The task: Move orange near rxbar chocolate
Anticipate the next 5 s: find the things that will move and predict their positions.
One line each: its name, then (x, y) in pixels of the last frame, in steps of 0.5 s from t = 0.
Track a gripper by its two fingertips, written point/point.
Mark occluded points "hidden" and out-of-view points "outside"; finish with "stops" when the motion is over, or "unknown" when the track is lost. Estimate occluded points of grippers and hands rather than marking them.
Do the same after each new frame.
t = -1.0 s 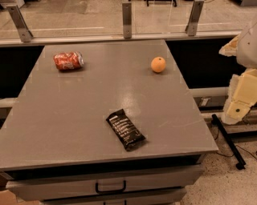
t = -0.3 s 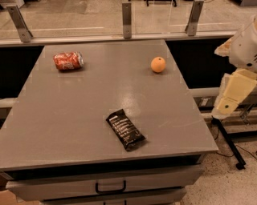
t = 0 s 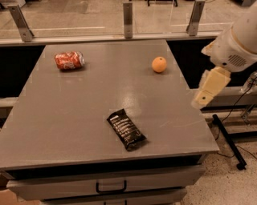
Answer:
orange: (158, 65) (158, 65) (158, 65) (158, 65) (158, 64) (159, 61) (162, 53) (158, 49) (141, 54) (127, 63) (127, 76)
robot gripper: (196, 105)/(202, 51) (170, 90)/(185, 48) (158, 83)/(174, 51) (152, 79)/(165, 56) (152, 73)/(155, 61) (155, 67)/(157, 58) (157, 60)/(159, 50) (154, 57)/(154, 46) (137, 61)/(138, 50) (124, 70)/(124, 59) (124, 83)/(123, 72)

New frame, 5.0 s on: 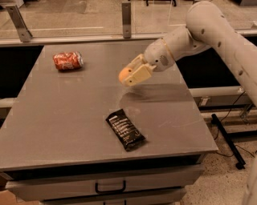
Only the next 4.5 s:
orange: (127, 76) (133, 88) (139, 98) (138, 103) (137, 106) stops
robot gripper: (124, 83)/(123, 72) (132, 95)/(130, 84) (137, 106)/(135, 94) (138, 113)/(133, 99) (140, 120)/(130, 99) (143, 121)/(129, 95) (143, 121)/(130, 94) (145, 116)/(134, 90) (150, 102)/(144, 78) (182, 76)/(177, 36)

